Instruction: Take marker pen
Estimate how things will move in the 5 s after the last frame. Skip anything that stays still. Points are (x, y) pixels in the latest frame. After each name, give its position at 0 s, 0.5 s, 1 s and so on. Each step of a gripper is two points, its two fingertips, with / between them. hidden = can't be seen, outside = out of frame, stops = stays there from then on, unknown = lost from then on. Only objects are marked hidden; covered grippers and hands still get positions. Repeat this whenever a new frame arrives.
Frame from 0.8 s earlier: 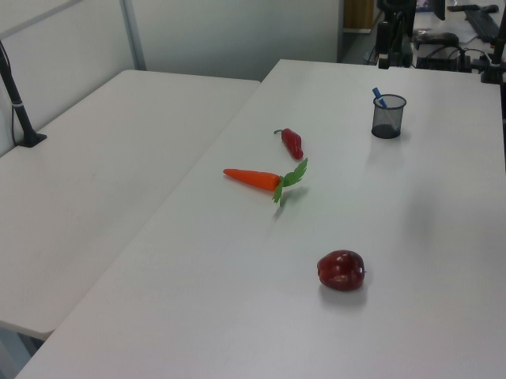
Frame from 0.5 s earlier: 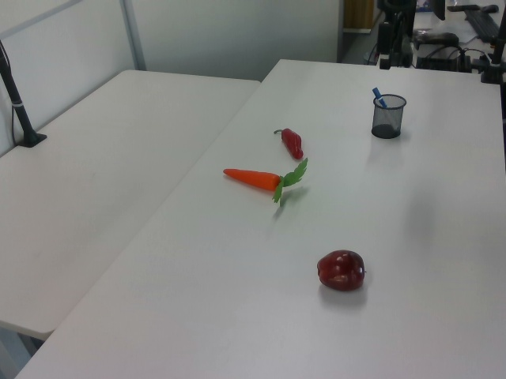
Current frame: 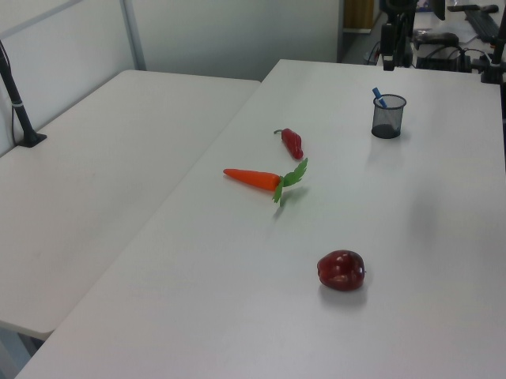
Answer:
blue and white marker pen: (385, 110) (385, 110) (385, 110) (385, 110) (386, 110) (386, 109) (387, 102) (388, 79) (384, 58) (362, 95) (371, 146)
gripper: (399, 53)/(388, 69) (406, 47)/(396, 62) (404, 59)/(395, 73) (395, 75)/(386, 88) (380, 89)/(375, 97) (377, 91)/(374, 95) (376, 86)/(374, 89) (378, 59)/(376, 62) (375, 34)/(373, 37) (350, 71)/(348, 74) (352, 123)/(350, 126)

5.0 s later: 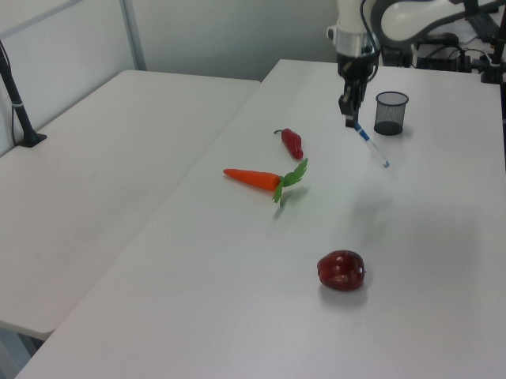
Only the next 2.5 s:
blue and white marker pen: (371, 144) (376, 176) (372, 193) (370, 198) stops
gripper: (352, 121)/(350, 125) (356, 158)/(354, 162) (356, 164)/(353, 171) (354, 148)/(345, 167) (353, 118)/(342, 138) (383, 70)/(371, 88)

